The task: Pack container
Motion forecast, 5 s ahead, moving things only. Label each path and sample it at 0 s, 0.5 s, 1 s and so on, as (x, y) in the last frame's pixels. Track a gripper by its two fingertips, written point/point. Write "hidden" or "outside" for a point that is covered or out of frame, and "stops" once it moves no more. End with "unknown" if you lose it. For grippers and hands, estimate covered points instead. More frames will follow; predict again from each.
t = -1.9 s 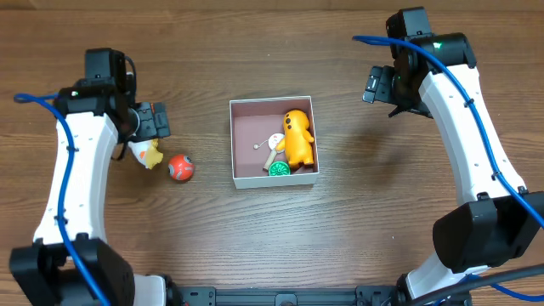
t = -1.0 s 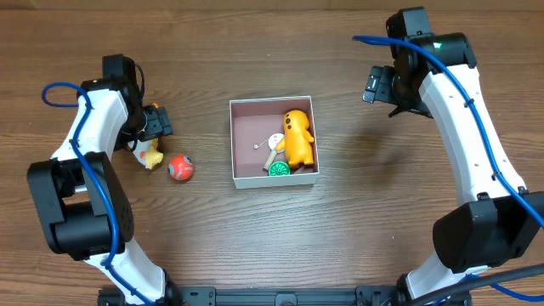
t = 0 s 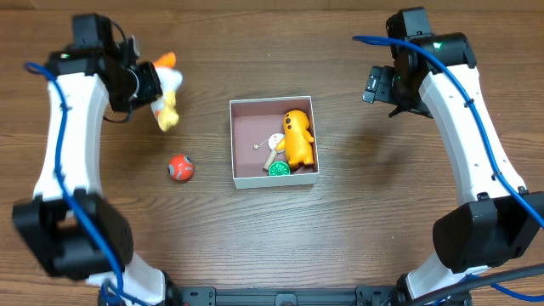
white and yellow plush duck: (167, 89) (229, 92) (268, 124) (256, 136) (254, 137) (253, 138) (252, 142) stops
robot's left gripper: (159, 90)/(159, 90) (230, 97)/(230, 96) (260, 124)/(261, 124) (251, 136)/(251, 135) (246, 134)/(251, 132) (241, 133)/(256, 128) (237, 133)/(258, 127) (229, 129)/(250, 125) (186, 141)/(219, 138) (166, 162)/(202, 157) (161, 167)/(203, 163)

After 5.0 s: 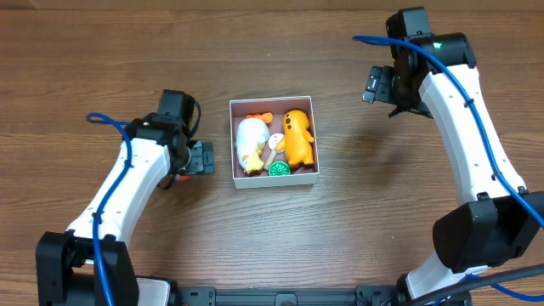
red ball with grey markings: (180, 167) (180, 167) (188, 148) (196, 129) (219, 129) (251, 143) (275, 154) (271, 156) stops
robot's left gripper: (161, 167)/(203, 163) (158, 163)/(199, 158) (177, 168)/(187, 167) (179, 153)/(182, 153) (252, 118)/(255, 119) (283, 140)/(286, 141) (277, 153)/(280, 155) (260, 147)/(289, 160) (252, 137)/(285, 147) (149, 108)/(195, 94) (123, 120)/(167, 100)

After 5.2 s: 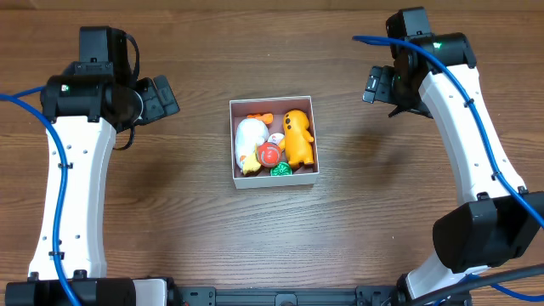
robot's right gripper: (378, 97)/(422, 107) (378, 97)/(422, 107) (378, 97)/(422, 107) (375, 89)/(423, 100) (387, 119)/(447, 122) (496, 205)/outside (445, 188)/(490, 193) (396, 164)/(438, 163) (384, 166)/(427, 163) (378, 168)/(422, 164) (377, 169)/(421, 164)

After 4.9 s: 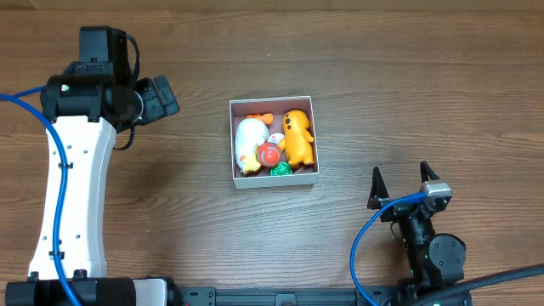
robot's left gripper: (123, 120)/(167, 100) (123, 120)/(167, 100) (112, 120)/(160, 98) (49, 195)/(110, 175) outside (80, 266)/(135, 256) (116, 175)/(170, 175) (144, 165)/(192, 172) (140, 167)/(188, 170) (134, 168)/(182, 169) (134, 168)/(182, 169)

